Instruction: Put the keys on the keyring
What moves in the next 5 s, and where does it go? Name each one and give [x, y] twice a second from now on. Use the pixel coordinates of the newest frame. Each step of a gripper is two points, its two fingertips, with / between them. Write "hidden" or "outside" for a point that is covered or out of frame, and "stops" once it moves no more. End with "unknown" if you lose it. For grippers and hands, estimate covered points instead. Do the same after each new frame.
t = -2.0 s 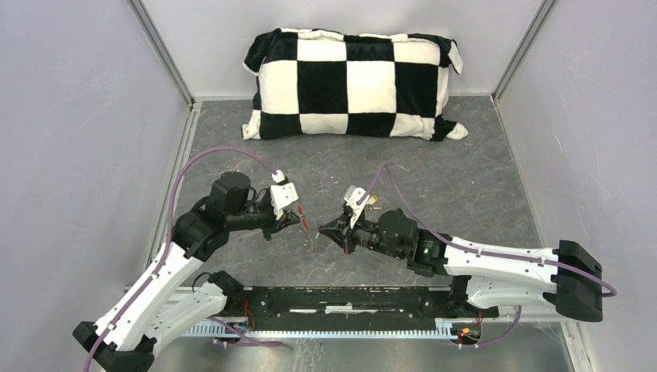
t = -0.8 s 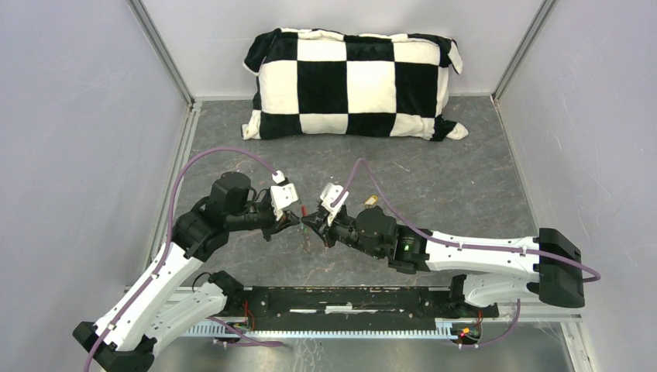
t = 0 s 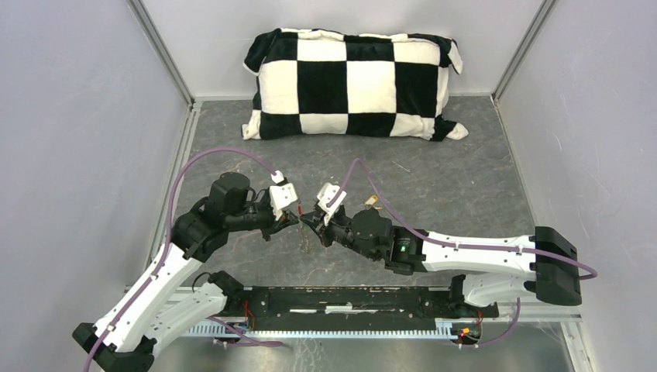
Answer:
robot's right gripper: [302, 215]/[302, 215] [304, 214]/[304, 214] [303, 213]/[303, 213] [311, 213]/[311, 213] [315, 215]/[315, 215] [311, 214]/[311, 214] [307, 214]/[307, 214] stops

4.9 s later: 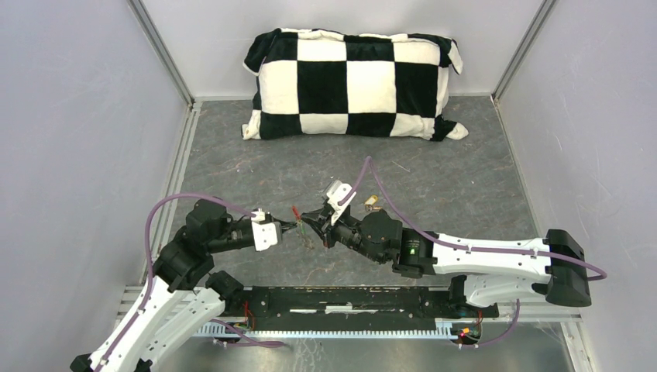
keyring with red handle: [302, 225] [299, 225] [297, 226] [297, 227] [304, 225] [310, 239] [312, 249] [313, 261] [315, 262] [319, 259] [318, 255]
key with green tag: [302, 225] [303, 224] [304, 224] [309, 224] [315, 223] [333, 222] [337, 222] [334, 223] [335, 222] [339, 222] [340, 225]
robot's left gripper: [298, 224]/[298, 224] [296, 223]/[296, 223] [297, 220]/[297, 220] [298, 219]/[298, 219] [300, 221]/[300, 221] [303, 235]/[303, 235] [304, 246]/[304, 246] [303, 257]/[303, 257] [304, 260]/[304, 260] [307, 256]/[307, 256] [309, 253]/[309, 253]
robot's right gripper: [303, 213]/[303, 213] [303, 213]/[303, 213] [307, 213]/[307, 213] [310, 213]/[310, 213] [316, 216]/[316, 216] [338, 213]/[338, 213] [339, 217]/[339, 217] [335, 216]/[335, 216] [336, 215]/[336, 215] [340, 215]/[340, 215] [343, 216]/[343, 216]

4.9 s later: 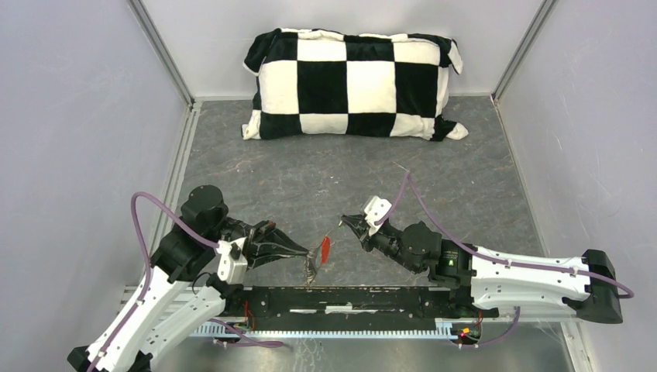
keyring with red handle: [318, 256] [319, 250] [317, 250] [315, 252] [317, 248] [323, 242] [322, 239] stops
key with green tag: [340, 223] [341, 238] [343, 245] [340, 244] [337, 250] stops
robot's left gripper: [308, 254]/[308, 254] [312, 247]/[312, 247] [310, 247]/[310, 247] [308, 251]/[308, 251] [312, 244]/[312, 244] [315, 235]/[315, 235] [318, 228]/[318, 228] stops
robot's right gripper: [342, 215]/[342, 215] [343, 229]/[343, 229] [342, 239]/[342, 239] [343, 235]/[343, 235] [340, 244]/[344, 239] [344, 230]/[359, 194] [329, 246]/[331, 218] [326, 237]/[327, 223] [320, 227]/[320, 227] stops

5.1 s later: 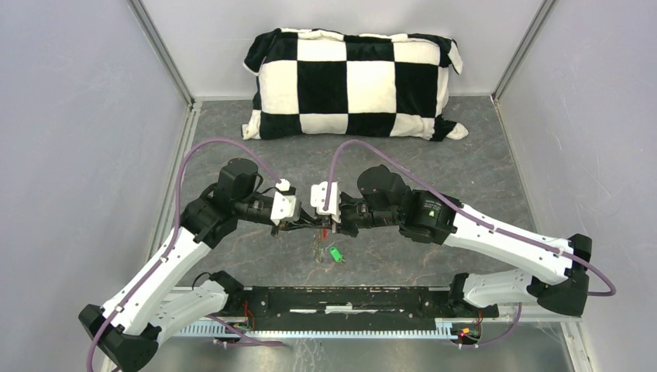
robot's right gripper: [315, 226]/[316, 223] [328, 235]/[330, 218] [319, 237]/[319, 225] [320, 236]/[323, 213] [348, 254]/[358, 232] [346, 268]/[352, 251] [340, 266]/[344, 255] [339, 264]/[341, 257] [341, 262]/[341, 262] [340, 259]/[340, 259] [333, 245]/[333, 245]

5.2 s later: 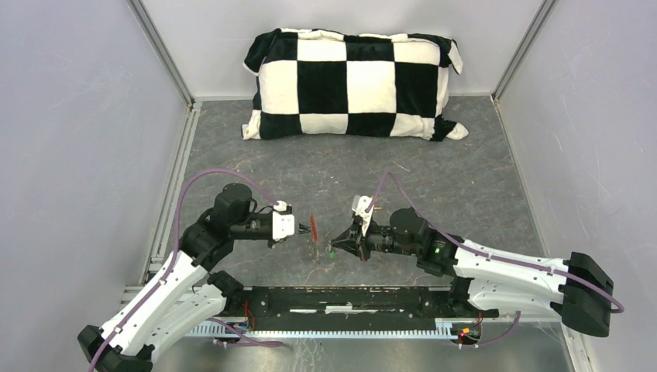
key with green tag: [331, 251] [322, 244] [315, 238] [314, 236] [313, 236] [313, 235] [313, 234] [314, 234] [316, 235] [318, 240] [319, 247]
robot's right gripper: [331, 243]/[331, 243] [319, 234]/[319, 234] [315, 230]/[315, 230] [313, 227]/[313, 227] [314, 225]/[314, 225] [314, 224]/[314, 224] [315, 223]/[315, 223] [316, 223]/[316, 223] [319, 222]/[319, 222] [319, 227]/[325, 218] [323, 239]/[330, 215]

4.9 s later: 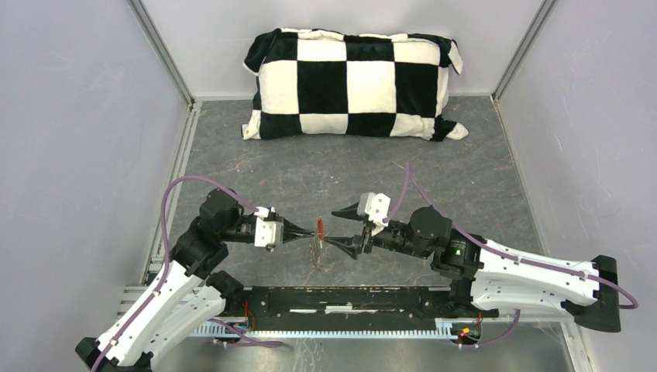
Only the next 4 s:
keyring with red handle: [318, 240] [319, 244] [318, 246] [317, 244] [312, 243] [313, 240] [313, 237] [314, 228] [315, 217]
key with green tag: [319, 247] [319, 251] [319, 253] [317, 253] [313, 252] [312, 250] [311, 248] [315, 237] [320, 223]
robot's left gripper: [315, 234]/[315, 234] [315, 238]/[315, 238] [314, 241]/[314, 241] [314, 241]/[314, 241] [312, 238]/[312, 239] [312, 240]/[311, 241] [311, 239]/[311, 239] [313, 224]/[313, 224] [316, 207]/[316, 207]
robot's right gripper: [324, 237]/[331, 213] [318, 244]/[320, 226] [316, 243]/[316, 234] [315, 239]/[315, 239] [314, 236]/[314, 236] [313, 237]/[313, 237] [312, 237]/[312, 237] [326, 220]/[334, 201] [323, 216]/[330, 199]

